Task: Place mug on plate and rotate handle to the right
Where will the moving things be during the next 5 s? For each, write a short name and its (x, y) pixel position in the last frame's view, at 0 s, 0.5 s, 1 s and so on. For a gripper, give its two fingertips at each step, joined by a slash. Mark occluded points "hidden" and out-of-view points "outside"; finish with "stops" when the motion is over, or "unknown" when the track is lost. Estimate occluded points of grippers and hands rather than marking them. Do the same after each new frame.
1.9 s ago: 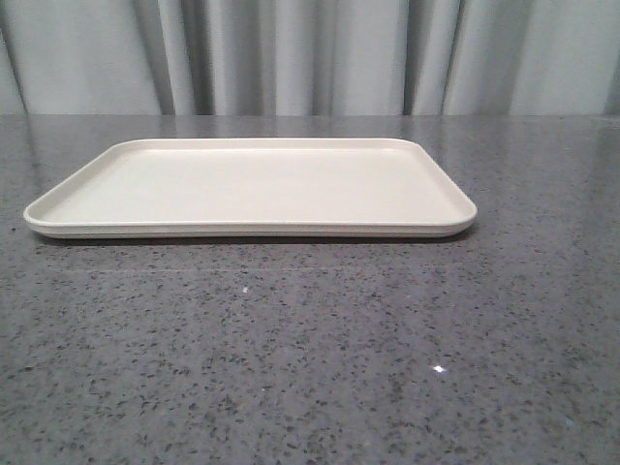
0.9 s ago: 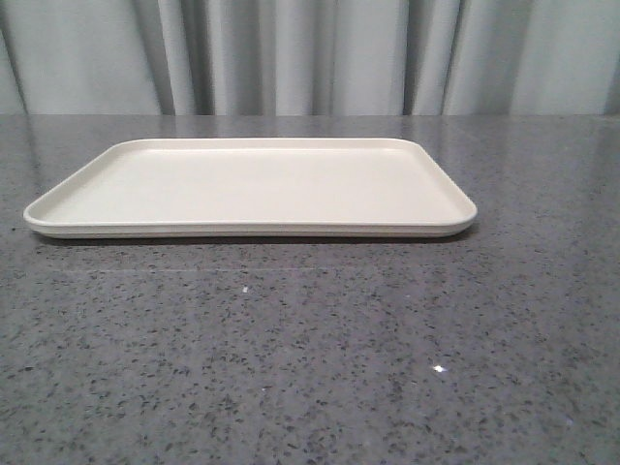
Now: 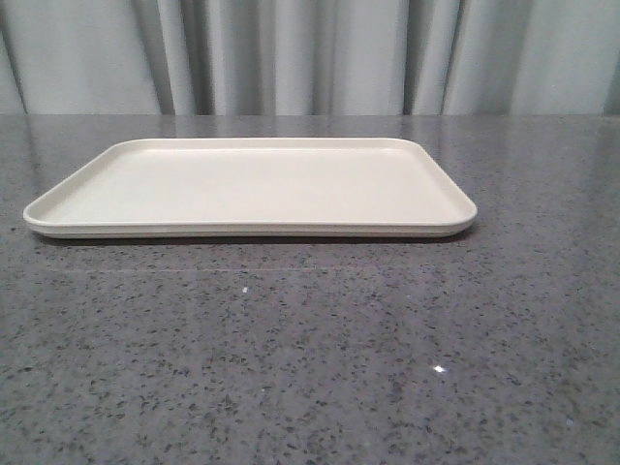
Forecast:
white smiley mug with black handle: hidden hidden hidden hidden hidden hidden (218, 39) (232, 75) (249, 121) (253, 139) (253, 141)

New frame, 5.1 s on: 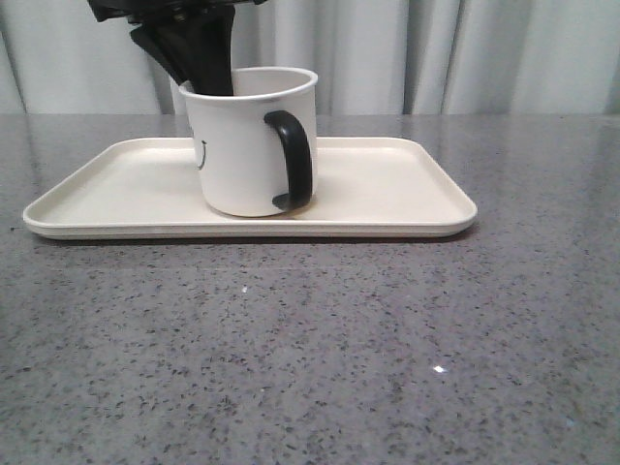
white smiley mug with black handle: (253, 141) (254, 147) (254, 147) (254, 147) (254, 147) (254, 147) (254, 147) (255, 147) (259, 146) (263, 144) (263, 75)
left gripper: (222, 112)/(204, 109) (236, 93)/(197, 92) outside outside outside outside outside outside outside outside outside
right gripper: outside outside outside outside outside outside outside (294, 23)/(337, 26) (295, 69)/(326, 73) (296, 116)/(314, 120) (284, 37)/(299, 40)

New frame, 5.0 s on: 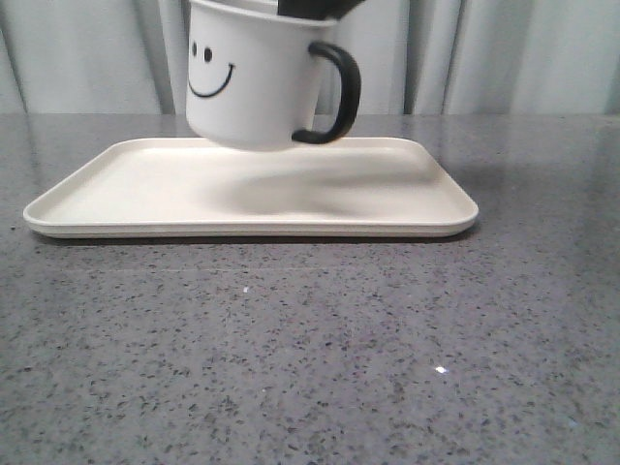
white smiley mug with black handle: (263, 75) (281, 0) (277, 44) (273, 87) (274, 115) (276, 136) (277, 140) (276, 140) (274, 140) (272, 141) (268, 142)
right gripper: (284, 37)/(299, 40) outside outside (258, 68)/(270, 66) (259, 87)/(272, 85) (263, 109)/(275, 107) (263, 113)/(276, 111) (263, 113)/(275, 111) (260, 113)/(273, 111) (256, 112)/(268, 110) (250, 111)/(262, 109)

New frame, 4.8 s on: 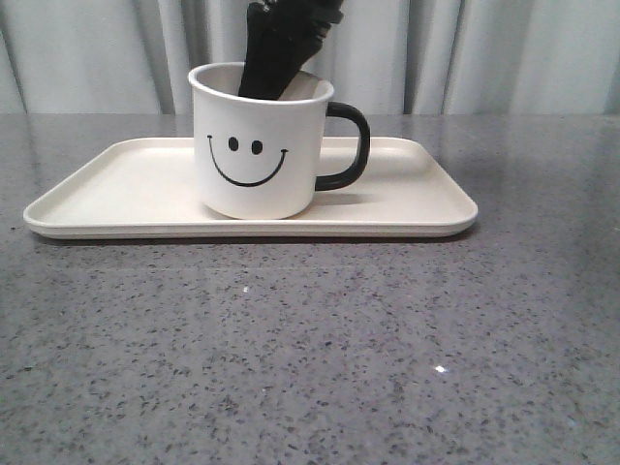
white smiley mug with black handle: (269, 141) (266, 142) (259, 149) stops
right gripper: (251, 111)/(263, 109) (248, 110)/(261, 108) (240, 87)/(258, 82) outside outside outside outside outside outside outside outside

